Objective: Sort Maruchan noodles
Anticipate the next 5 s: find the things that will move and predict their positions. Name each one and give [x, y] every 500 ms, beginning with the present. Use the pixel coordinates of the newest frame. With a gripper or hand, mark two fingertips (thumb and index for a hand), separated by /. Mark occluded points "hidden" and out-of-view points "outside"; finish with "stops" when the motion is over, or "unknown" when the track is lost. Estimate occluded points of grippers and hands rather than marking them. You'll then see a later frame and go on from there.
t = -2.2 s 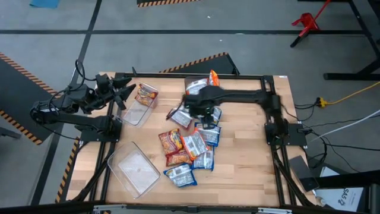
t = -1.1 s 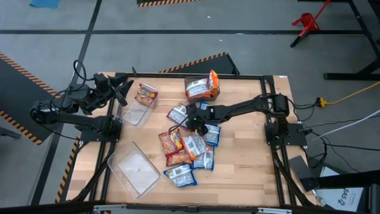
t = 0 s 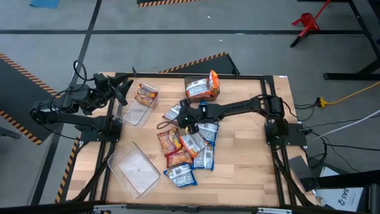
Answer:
red noodle packet: [177, 115] [162, 104] [147, 96] [141, 95] [141, 102] [141, 106] stops
robot's left gripper: [128, 75]/[133, 80] [128, 75]/[133, 80] [121, 73]/[125, 77] [119, 72]/[124, 77] [120, 72]/[124, 77] [121, 75]/[127, 80] [136, 89]/[142, 95] [138, 97]/[145, 100] [141, 102]/[147, 105] [140, 104]/[147, 107] [142, 108]/[147, 110]
robot's right gripper: [181, 115]/[181, 115] [170, 102]/[170, 102] [152, 88]/[152, 88] [146, 94]/[146, 94] [145, 86]/[147, 83] [145, 94]/[145, 87] [161, 92]/[162, 85] [175, 85]/[176, 78] [180, 89]/[181, 82] stops

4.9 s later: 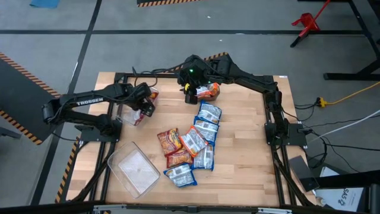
red noodle packet: [141, 106] [141, 107] [141, 107] [141, 106] [139, 104] [139, 102] [138, 100] [137, 98] [136, 100] stops
robot's left gripper: [142, 107]/[147, 110] [145, 109]/[145, 109] [147, 107]/[147, 107] [144, 103]/[144, 103] [139, 102]/[139, 102] [142, 101]/[142, 101] [143, 97]/[143, 97] [144, 96]/[144, 96] [144, 99]/[144, 99] stops

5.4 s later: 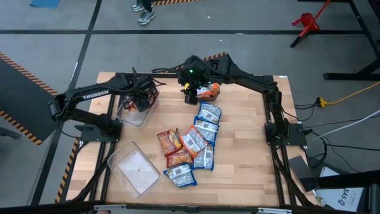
hand on the left: outside outside outside outside [113, 213]/[108, 209] [119, 212]/[114, 208] [120, 212]/[117, 208] outside outside outside outside
robot's left gripper: [145, 99]/[145, 99] [144, 99]/[144, 99] [142, 102]/[142, 102] [145, 100]/[145, 100] [146, 95]/[146, 95] [152, 93]/[152, 94] [154, 88]/[151, 92] [153, 76]/[153, 81] [147, 65]/[150, 70] [135, 70]/[137, 75] [137, 70]/[138, 75]
robot's right gripper: [182, 91]/[183, 83] [182, 90]/[183, 83] [181, 90]/[182, 83] [181, 90]/[182, 83] [181, 90]/[182, 83] [181, 92]/[182, 85] [181, 93]/[182, 86] [177, 93]/[177, 86] [202, 97]/[204, 91] [218, 106]/[220, 101] [203, 130]/[204, 120]

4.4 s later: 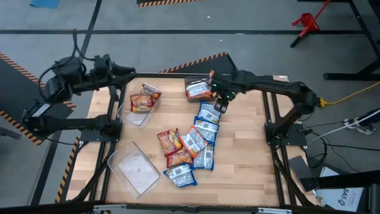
orange noodle packet: [194, 142] [194, 142] [194, 142] [194, 142] [194, 141] [195, 141] [196, 139] [198, 137] [195, 134] [189, 117] [192, 85]
blue noodle packet: [205, 131] [205, 131] [205, 131] [206, 130] [207, 129] [208, 129] [209, 129] [211, 127] stops
robot's left gripper: [136, 70]/[137, 75] [136, 70]/[138, 75] [137, 73]/[139, 78] [136, 76]/[137, 81] [135, 77]/[137, 82] [135, 78]/[137, 83] [134, 80]/[136, 85] [134, 79]/[136, 84] [134, 79]/[136, 84] [134, 79]/[136, 85] [132, 75]/[134, 80]
robot's right gripper: [220, 103]/[223, 98] [206, 123]/[208, 116] [196, 148]/[194, 134] [188, 153]/[188, 140] [194, 147]/[195, 133] [186, 148]/[189, 134] [193, 155]/[194, 141] [200, 147]/[203, 138] [196, 148]/[196, 148] [186, 126]/[186, 125] [193, 84]/[193, 84]

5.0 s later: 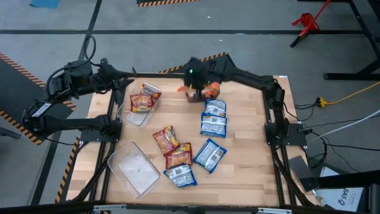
orange noodle packet: [192, 85] [198, 80] [195, 81] [195, 82] [195, 83] [198, 85] [200, 86] stops
hand on the right: outside [218, 210]/[215, 202] [216, 204]/[213, 194] [217, 205]/[214, 196] [218, 207]/[215, 197] [221, 209]/[218, 200] [228, 213]/[226, 207] outside outside outside outside
robot's left gripper: [132, 75]/[134, 80] [124, 65]/[128, 69] [121, 62]/[125, 66] [121, 62]/[125, 66] [121, 62]/[125, 66] [121, 62]/[125, 66] [121, 63]/[125, 66] [121, 63]/[125, 66] [121, 63]/[125, 66] [126, 69]/[129, 73] [128, 71]/[131, 76]
robot's right gripper: [193, 84]/[193, 84] [197, 74]/[197, 74] [195, 76]/[195, 76] [193, 76]/[193, 76] [194, 81]/[194, 81] [199, 87]/[199, 85] [203, 93]/[203, 87] [195, 83]/[196, 78] [201, 89]/[203, 84] [213, 89]/[216, 84] [225, 118]/[232, 115]

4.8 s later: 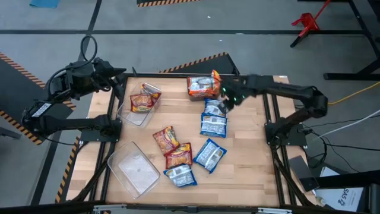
blue noodle packet: [214, 125] [211, 126] [208, 126] [201, 120] [194, 111] [176, 114] [155, 134] [136, 154] [132, 162] [134, 164] [135, 165]
robot's left gripper: [127, 70]/[130, 74] [128, 71]/[131, 76] [128, 71]/[131, 76] [128, 72]/[131, 76] [131, 76]/[134, 81] [133, 80]/[135, 84] [133, 81]/[135, 85] [133, 82]/[135, 85] stops
robot's right gripper: [226, 105]/[231, 102] [218, 125]/[228, 125] [212, 126]/[219, 126] [210, 126]/[210, 126] [198, 112]/[198, 112] [185, 111]/[185, 111] [161, 133]/[161, 133] [143, 152]/[143, 152] [139, 159]/[139, 159] [139, 161]/[139, 161] [141, 170]/[138, 164]

